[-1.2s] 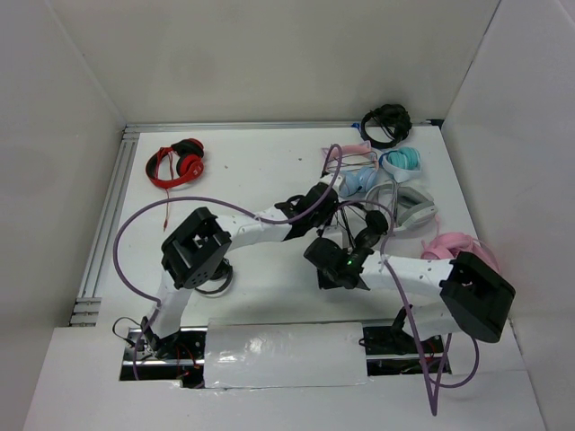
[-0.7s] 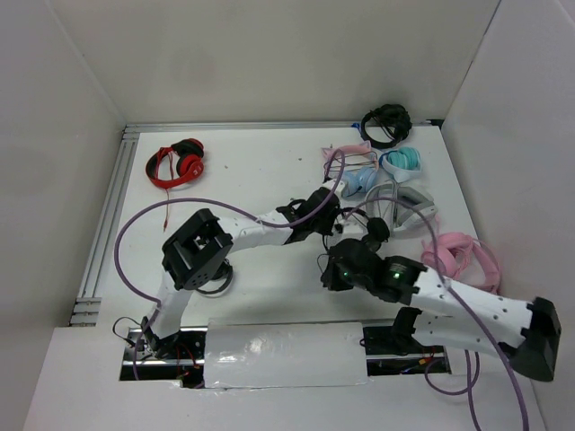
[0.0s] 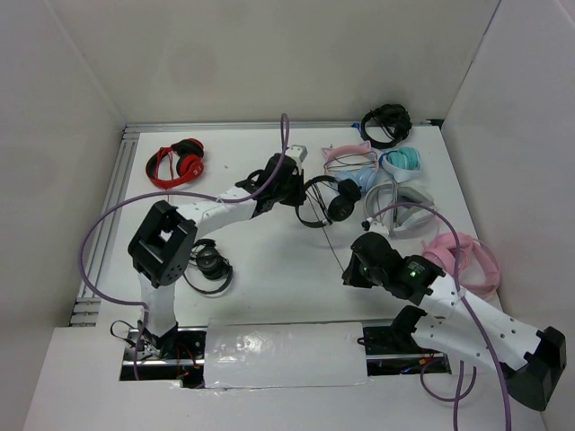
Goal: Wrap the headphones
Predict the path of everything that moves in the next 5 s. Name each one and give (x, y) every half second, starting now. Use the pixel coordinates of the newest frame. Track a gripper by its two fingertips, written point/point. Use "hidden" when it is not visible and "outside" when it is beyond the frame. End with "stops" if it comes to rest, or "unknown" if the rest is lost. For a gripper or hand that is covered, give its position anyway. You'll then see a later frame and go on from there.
black headphones with thin cable: (328, 201) (326, 212) (343, 240) (357, 256) (361, 258) stops
robot's left gripper: (303, 197)/(305, 197) (300, 207)/(302, 207) (328, 244)/(330, 244) (335, 246)/(336, 247) (336, 244)/(342, 247) (331, 242)/(344, 249) (333, 239)/(349, 248) (333, 236)/(349, 246) (324, 227)/(348, 242) (297, 208)/(323, 221) (203, 258)/(230, 248)
robot's right gripper: (345, 276)/(345, 276) (348, 264)/(348, 264) (359, 250)/(359, 250) (364, 243)/(364, 243) (357, 249)/(357, 249) (358, 252)/(358, 252) (356, 254)/(362, 255) (350, 245)/(370, 250) (350, 241)/(378, 248) (362, 212)/(390, 222) (382, 207)/(409, 221)

